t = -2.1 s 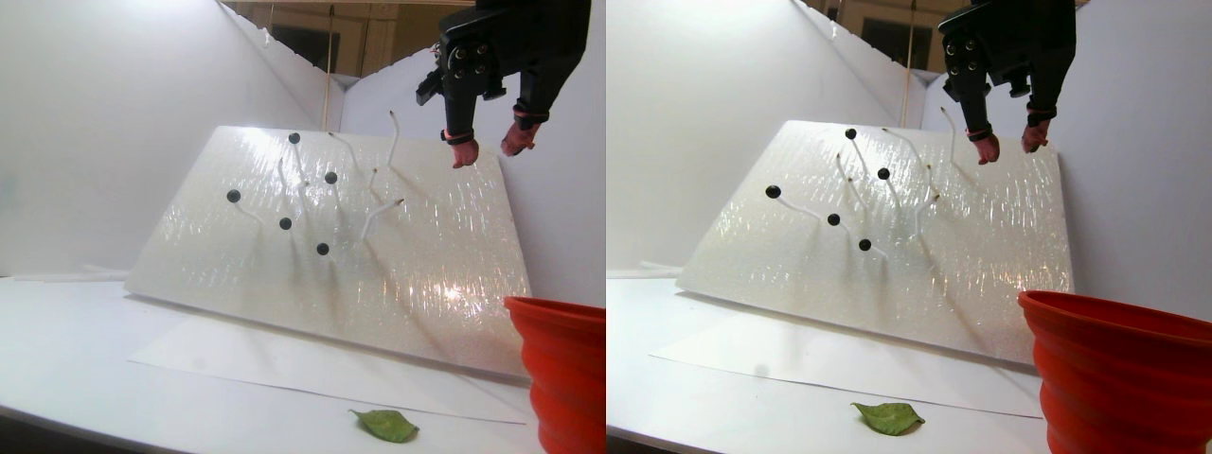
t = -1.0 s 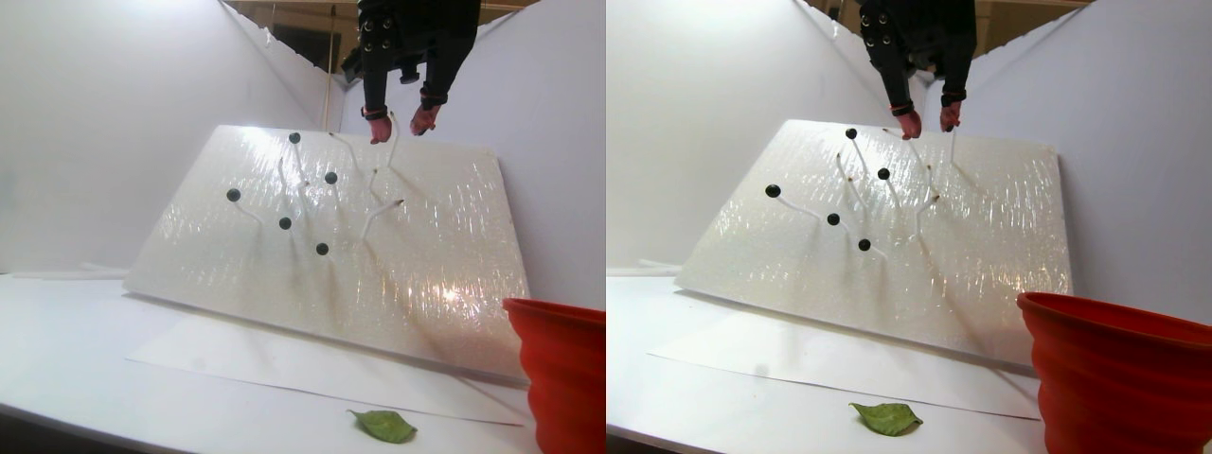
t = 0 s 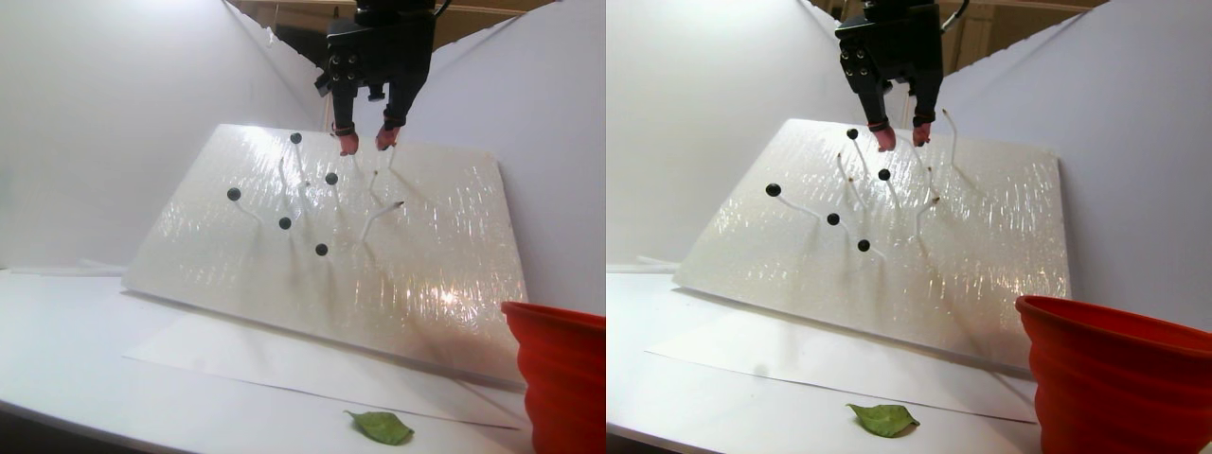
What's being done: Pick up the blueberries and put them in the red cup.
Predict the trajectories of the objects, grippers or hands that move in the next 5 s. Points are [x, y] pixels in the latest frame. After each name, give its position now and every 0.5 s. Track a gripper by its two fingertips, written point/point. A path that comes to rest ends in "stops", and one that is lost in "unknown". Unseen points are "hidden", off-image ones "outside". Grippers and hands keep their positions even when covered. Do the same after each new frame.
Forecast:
black gripper with pink fingertips: [348, 151]/[383, 148] [341, 153]/[373, 149] [330, 165]/[362, 161] [324, 170]/[354, 166] [320, 176]/[350, 173] stops

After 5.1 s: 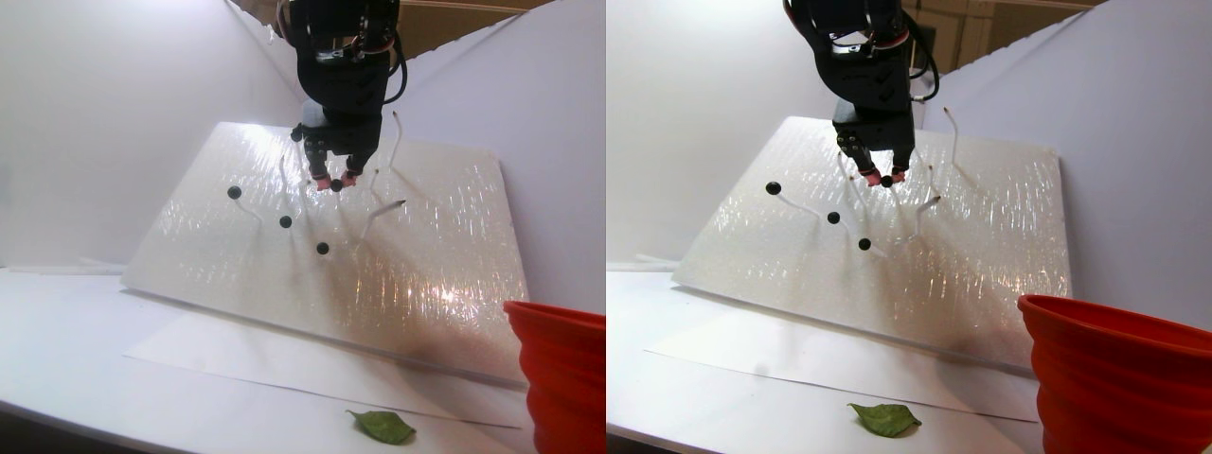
dark blueberry: [337, 185] [334, 175] [347, 168] [382, 166] [424, 163] [477, 163] [529, 163] [561, 163] hidden hidden hidden
black gripper with pink fingertips: [324, 185]/[348, 182] [322, 175]/[346, 171] [335, 169]/[358, 165] [368, 168]/[394, 162] [408, 165]/[438, 156] [457, 166]/[493, 154] [506, 168]/[547, 152] [525, 168]/[570, 152] [499, 168]/[546, 154] [456, 156]/[498, 145] [411, 142]/[449, 134]

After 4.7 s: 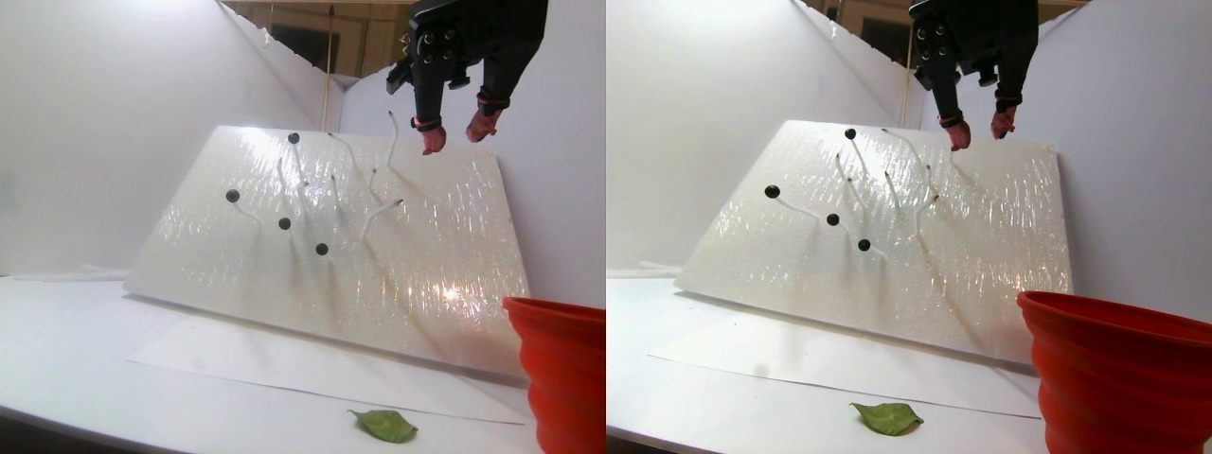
black gripper with pink fingertips: [434, 148]/[473, 138] [396, 139]/[433, 131] [358, 130]/[393, 124] [329, 124]/[362, 119] [312, 121]/[345, 117] [295, 121]/[328, 117] [289, 127]/[319, 123] [284, 136]/[314, 132] stops

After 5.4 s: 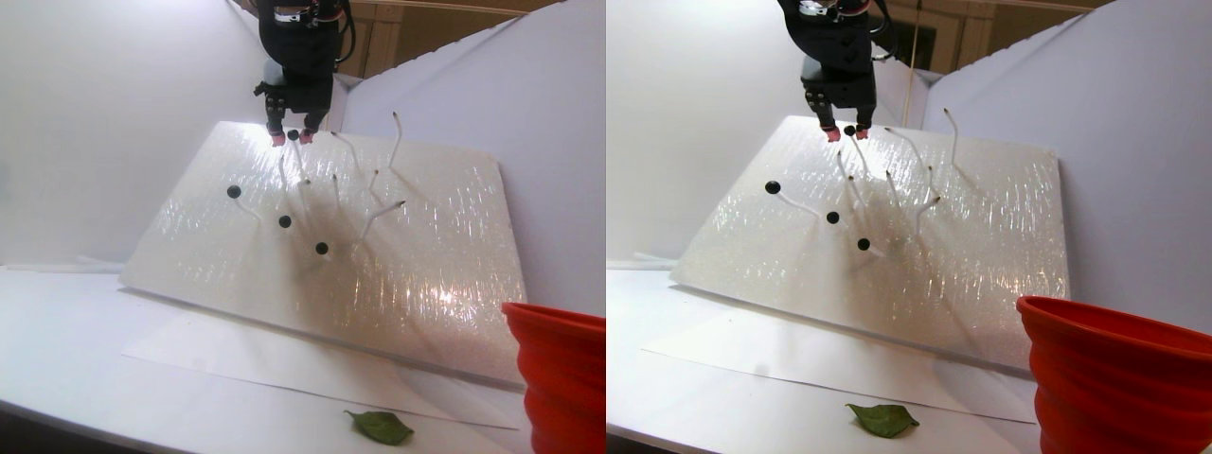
dark blueberry: [292, 134] [292, 135] [294, 136] [295, 137] [295, 145] [304, 145] [318, 137] [335, 131] [365, 134] [404, 129] [455, 126]
black gripper with pink fingertips: [278, 144]/[305, 142] [279, 140]/[305, 138] [280, 138]/[307, 136] [283, 139]/[306, 137] [284, 147]/[307, 144] [292, 147]/[315, 142] [306, 139]/[329, 134] [322, 133]/[347, 127] [350, 136]/[378, 128] [388, 134]/[417, 124] [437, 132]/[470, 120]

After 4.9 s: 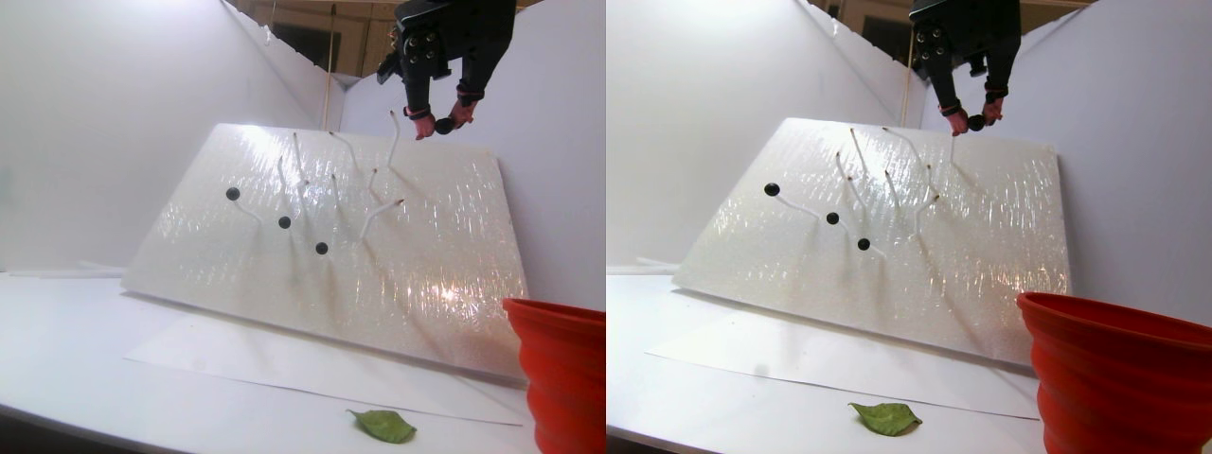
dark blueberry: [443, 125] [502, 129] hidden hidden hidden hidden hidden hidden hidden hidden hidden
black gripper with pink fingertips: [426, 131]/[458, 119] [479, 138]/[519, 121] [511, 151]/[558, 134] [543, 165]/[597, 148] [500, 164]/[550, 150] [457, 161]/[503, 150] [411, 151]/[454, 144] [368, 149]/[410, 142] [345, 176]/[384, 172] [327, 189]/[365, 185] [319, 203]/[355, 199]

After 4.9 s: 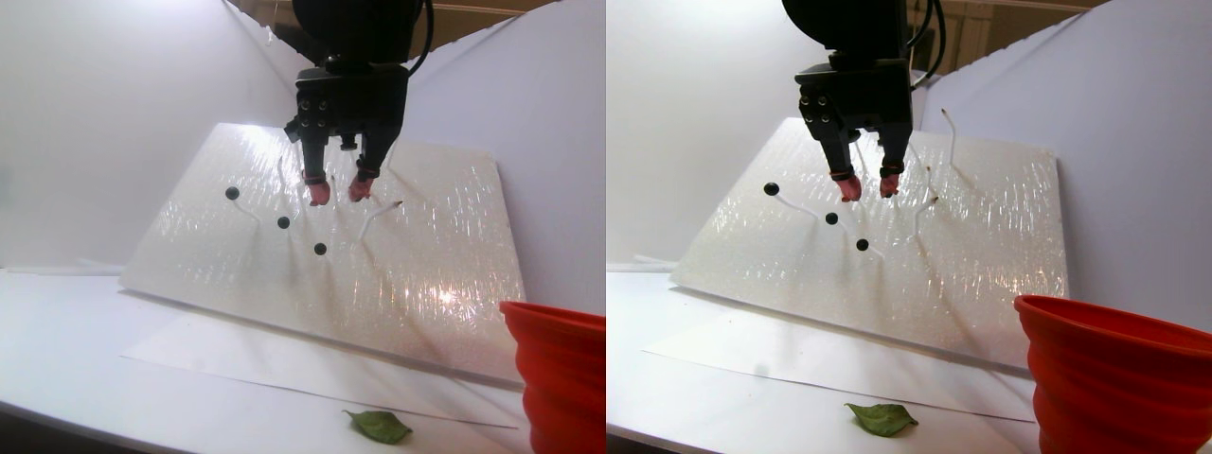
black gripper with pink fingertips: [320, 201]/[356, 197] [317, 213]/[351, 209] [310, 223]/[346, 219] [306, 237]/[340, 235] [305, 243]/[340, 241] [305, 248]/[340, 244] stops

